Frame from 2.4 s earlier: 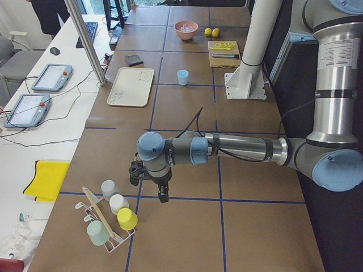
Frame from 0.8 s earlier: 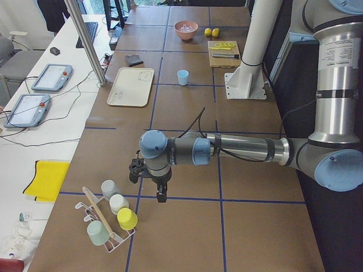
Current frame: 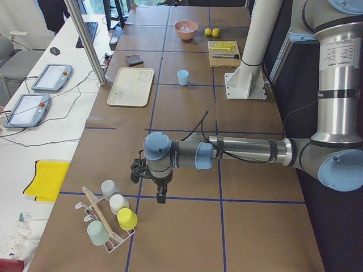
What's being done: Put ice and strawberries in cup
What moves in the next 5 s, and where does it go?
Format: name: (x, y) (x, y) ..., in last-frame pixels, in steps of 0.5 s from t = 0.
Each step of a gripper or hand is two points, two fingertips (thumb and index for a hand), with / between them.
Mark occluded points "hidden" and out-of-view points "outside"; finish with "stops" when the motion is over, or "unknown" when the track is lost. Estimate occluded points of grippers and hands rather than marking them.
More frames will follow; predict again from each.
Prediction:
right gripper: outside (185, 15)/(185, 13) (186, 21)/(186, 19) (187, 28)/(188, 26) stops
bystander's hand: outside outside outside (23, 2)/(20, 3) (33, 3)/(31, 5) (31, 4)/(29, 6) (29, 6)/(27, 8) (29, 8)/(27, 10) (34, 11)/(33, 13) (38, 12)/(37, 15) (39, 12)/(37, 15)

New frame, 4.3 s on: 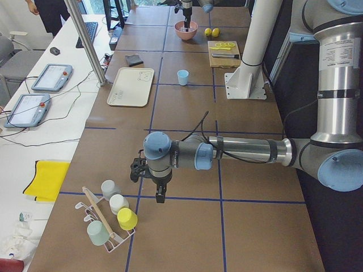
clear ice cube: (187, 29) (187, 29) (187, 27) (186, 24) (184, 40) (182, 57) (181, 67) hidden hidden hidden hidden
right gripper: (187, 32)/(187, 29) (187, 31)/(187, 28) (187, 29)/(187, 26) (186, 25)/(186, 23) (184, 41)/(185, 39) (182, 58)/(184, 56) (180, 67)/(183, 65) (178, 66)/(183, 63) (177, 64)/(182, 61) (177, 48)/(181, 45) (178, 31)/(179, 28)

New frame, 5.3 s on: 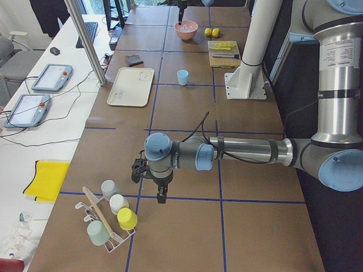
right gripper: (180, 25)/(181, 22) (179, 23)/(181, 20) (178, 23)/(182, 19) (178, 24)/(183, 20) (177, 25)/(184, 22) (178, 26)/(186, 23) (181, 28)/(188, 24) (183, 30)/(189, 26) stops

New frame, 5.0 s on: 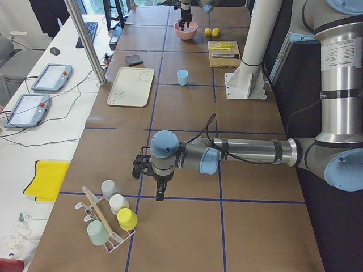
clear ice cube: (184, 29) (184, 29) (184, 29) (184, 29) (183, 28) (181, 31) (178, 34) (181, 46) (183, 61) (182, 68) hidden
left gripper: (159, 201)/(160, 196) (160, 201)/(161, 197) (161, 202)/(162, 198) (162, 203)/(162, 198) (163, 203)/(163, 199) (164, 202)/(165, 198) (166, 201)/(166, 196) (168, 198)/(169, 194) (173, 197)/(173, 192) stops
right gripper: (183, 31)/(188, 27) (182, 31)/(187, 27) (182, 31)/(187, 27) (182, 30)/(186, 27) (182, 30)/(185, 28) (180, 32)/(183, 30) (177, 35)/(180, 34) (180, 48)/(183, 46) (183, 62)/(185, 60) (182, 70)/(185, 67) (179, 68)/(184, 65)

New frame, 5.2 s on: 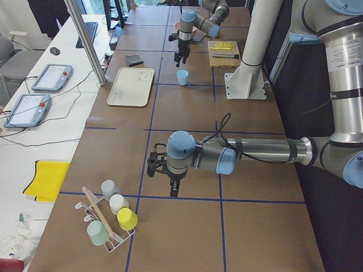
right gripper: (178, 67)/(184, 63) (177, 53)/(181, 49) (176, 38)/(179, 35) (179, 29)/(181, 26) (183, 26)/(186, 23) (185, 28)/(187, 25) (186, 29)/(188, 27) (186, 30)/(188, 27) (186, 30)/(187, 28) (184, 29)/(185, 27) (180, 28)/(181, 26)

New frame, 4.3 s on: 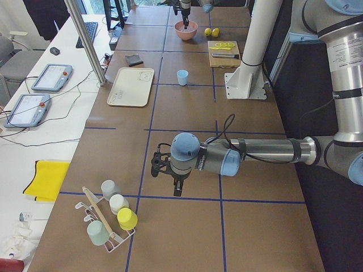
clear ice cube: (186, 29) (182, 27) (178, 26) (176, 28) (179, 45) (182, 62) hidden hidden hidden hidden hidden
left gripper: (177, 196)/(178, 192) (177, 196)/(178, 192) (177, 196)/(178, 192) (177, 196)/(178, 191) (177, 196)/(178, 191) (177, 196)/(178, 191) (177, 196)/(178, 191) (175, 186)/(176, 182) (173, 171)/(174, 167) (171, 157)/(172, 153) (174, 158)/(175, 153)
right gripper: (185, 29)/(187, 28) (182, 28)/(183, 26) (178, 27)/(179, 25) (175, 29)/(177, 27) (178, 46)/(180, 45) (181, 63)/(183, 62) (180, 68)/(184, 66) (178, 57)/(183, 54) (176, 37)/(178, 35) (174, 20)/(175, 18) (174, 19)/(175, 17)

